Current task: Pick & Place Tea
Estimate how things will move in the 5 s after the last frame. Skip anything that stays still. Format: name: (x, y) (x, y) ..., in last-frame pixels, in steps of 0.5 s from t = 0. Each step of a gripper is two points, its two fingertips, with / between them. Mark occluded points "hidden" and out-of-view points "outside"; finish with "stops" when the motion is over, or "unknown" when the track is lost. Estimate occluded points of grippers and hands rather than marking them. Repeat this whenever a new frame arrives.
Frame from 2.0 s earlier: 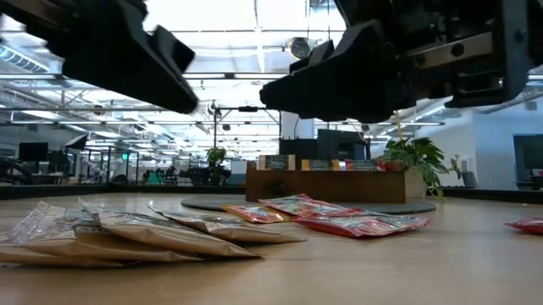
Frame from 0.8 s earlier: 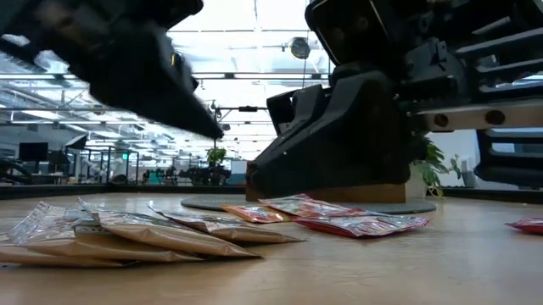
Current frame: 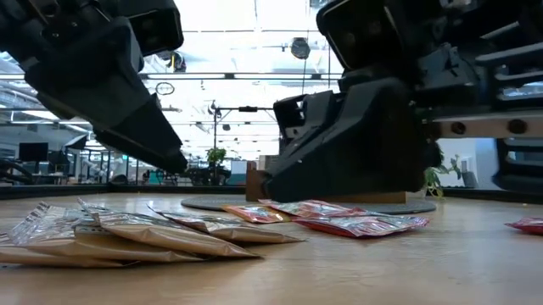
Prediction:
tan vanilla cinnamon tea packet: (223, 227) (215, 228) (200, 229) (199, 226) (198, 193) (185, 120) (171, 48) (155, 60) (176, 49) (198, 46) (209, 52)
tan tea packet: (166, 232) (154, 234) (131, 235) (124, 232) (122, 232) (117, 232) (112, 231) stops
tan tea packet: (98, 240) (86, 242) (66, 245) (64, 243) stops
left gripper: (178, 148)/(182, 169) (170, 156)/(166, 181) (151, 178)/(141, 203) (159, 190)/(139, 217) (185, 162)/(158, 187) (162, 96)/(148, 114) (140, 31)/(139, 40) (130, 50)/(134, 47) (152, 47)/(157, 40) (173, 44)/(178, 38) (184, 49)/(189, 43)
right gripper: (271, 197)/(264, 185) (249, 208)/(242, 198) (222, 225)/(216, 215) (219, 224)/(213, 213) (221, 200)/(214, 189) (225, 141)/(218, 127) (229, 83)/(221, 65) (240, 43)/(236, 20) (258, 7)/(248, 25) (252, 3)/(245, 39) (244, 4)/(242, 39)

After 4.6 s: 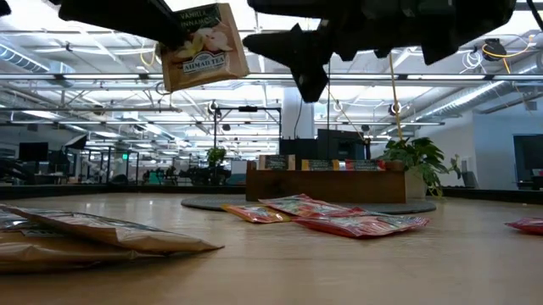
tan vanilla cinnamon tea packet: (202, 47) (210, 53) (219, 59) (224, 64) (215, 70) (221, 104) (271, 131) (280, 153) (279, 156) (276, 168) (277, 174)
left gripper: (176, 44)/(182, 38) (186, 50)/(190, 44) (195, 56)/(199, 50) (201, 59)/(206, 53) (176, 59)/(182, 53) (97, 75)/(103, 69) (42, 111)/(48, 105) (60, 113)/(66, 106) (65, 111)/(71, 104) (69, 114)/(75, 107) (71, 112)/(78, 106)
right gripper: (249, 3)/(244, 42) (243, 4)/(241, 39) (237, 4)/(238, 36) (229, 23)/(234, 33) (236, 39)/(238, 42) (237, 79)/(239, 82) (280, 114)/(282, 116) (287, 135)/(289, 137) (285, 138)/(287, 141) (280, 150)/(282, 153) (281, 150)/(281, 146)

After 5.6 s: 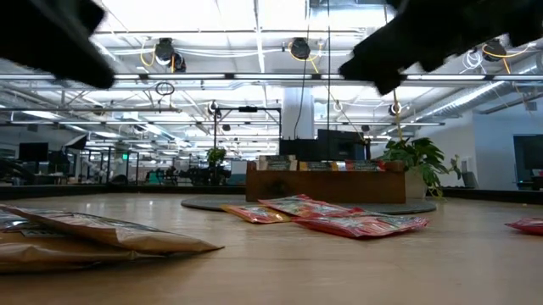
red tea packet: (361, 225) (361, 225) (361, 225) (364, 224) (375, 222) (387, 220) (396, 216) (397, 147) (368, 80) (370, 136) (366, 161)
left gripper: (104, 86)/(111, 80) (180, 130)/(187, 124) (256, 174)/(263, 169) (320, 210)/(327, 205) (336, 216)/(343, 212) (351, 222)/(358, 218) (357, 225)/(365, 220) (257, 164)/(264, 158) (165, 120)/(175, 114) (144, 150)/(153, 142) (133, 153)/(142, 145)
right gripper: (344, 76)/(340, 69) (377, 125)/(371, 118) (410, 174)/(403, 167) (436, 213)/(428, 206) (438, 215)/(430, 207) (440, 216)/(431, 208) (434, 215)/(428, 209) (427, 124)/(423, 118) (389, 64)/(384, 61) (378, 118)/(376, 115) (374, 145)/(372, 142)

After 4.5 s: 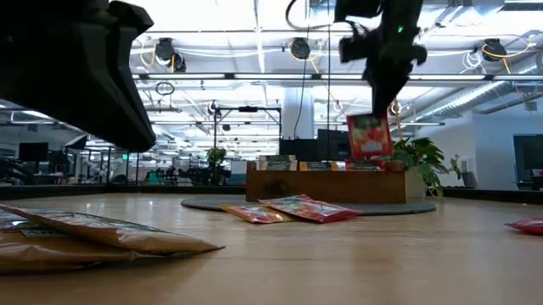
red tea packet: (370, 136) (366, 161) (368, 175) (371, 178) (371, 178) (371, 178) (371, 178) hidden hidden (371, 178) (371, 178)
red tea packet: (310, 208) (310, 208) (310, 208) (310, 208) (310, 208) (310, 208) (310, 208) (312, 210) (327, 215) (351, 216) (356, 217)
yellow tea packet: (257, 213) (257, 213) (257, 213) (257, 213) (257, 213) (257, 213) (257, 213) (258, 214) (269, 217) (292, 223) (294, 223)
left gripper: (144, 150)/(153, 142) (133, 153)/(142, 145) (131, 154)/(139, 147) (146, 160)/(154, 153) (168, 170)/(176, 163) (190, 179)/(197, 173) (202, 181)/(211, 176) (228, 174)/(237, 168) (231, 183)/(239, 178) (230, 188)/(239, 182) (232, 189)/(239, 184)
right gripper: (378, 118)/(376, 115) (374, 145)/(372, 142) (381, 164)/(378, 160) (375, 156)/(372, 153) (357, 136)/(353, 132) (339, 116)/(335, 111) (314, 163)/(310, 157) (310, 195)/(304, 187) (322, 211)/(315, 205) (354, 202)/(347, 194) (365, 213)/(357, 208)

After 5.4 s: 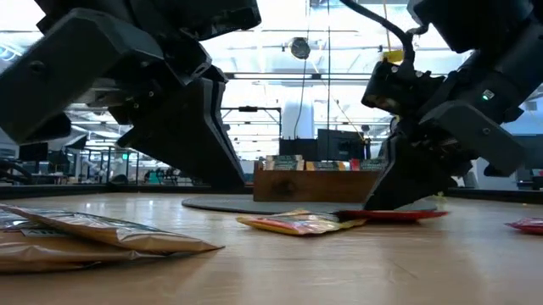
red tea packet: (390, 215) (433, 221) (434, 220) (439, 220) (440, 220) (445, 220) (449, 219) stops
yellow tea packet: (300, 223) (300, 223) (300, 223) (311, 222) (323, 220) (319, 220) (325, 220) (320, 220) (306, 225) (278, 230) (263, 230)
left gripper: (234, 189)/(243, 184) (238, 190)/(247, 185) (250, 188)/(259, 182) (261, 229)/(270, 224) (279, 225)/(288, 220) (276, 209)/(285, 204) (289, 210)/(297, 206) (289, 217)/(297, 212) (273, 225)/(282, 220) (243, 216)/(254, 210) (207, 214)/(218, 207)
right gripper: (370, 213)/(364, 208) (407, 213)/(400, 207) (380, 149)/(374, 137) (384, 181)/(377, 172) (371, 211)/(364, 205) (374, 201)/(368, 196) (371, 192)/(364, 187) (358, 205)/(350, 199) (342, 213)/(335, 209) (339, 196)/(333, 191) (367, 195)/(360, 187)

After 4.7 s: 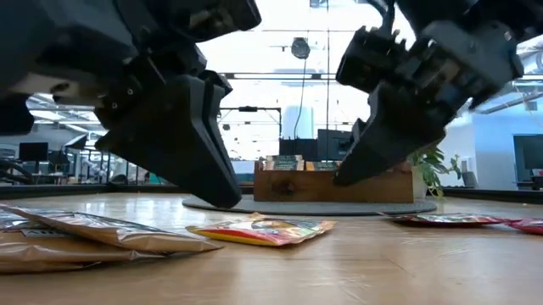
red tea packet: (450, 219) (450, 219) (450, 219) (452, 219) (463, 219) (472, 215) (477, 218) (483, 220) (491, 219) (487, 218) (484, 218)
yellow tea packet: (263, 230) (263, 230) (268, 227) (293, 222) (297, 222) (303, 222) (308, 223) (313, 224) (316, 223) (326, 223) (333, 222)
left gripper: (227, 207)/(238, 200) (204, 219)/(215, 211) (227, 226)/(238, 219) (252, 226)/(262, 221) (252, 225)/(263, 220) (258, 225)/(268, 220) (262, 225)/(272, 220) (266, 224)/(277, 219) (269, 224)/(279, 219) (280, 224)/(290, 219) (289, 223)/(299, 218)
right gripper: (341, 186)/(334, 180) (373, 203)/(366, 195) (358, 220)/(350, 212) (348, 212)/(339, 206) (403, 220)/(395, 212) (397, 221)/(385, 212) (402, 213)/(396, 220) (406, 204)/(406, 228) (418, 208)/(420, 232) (405, 207)/(406, 231) (396, 207)/(396, 230)

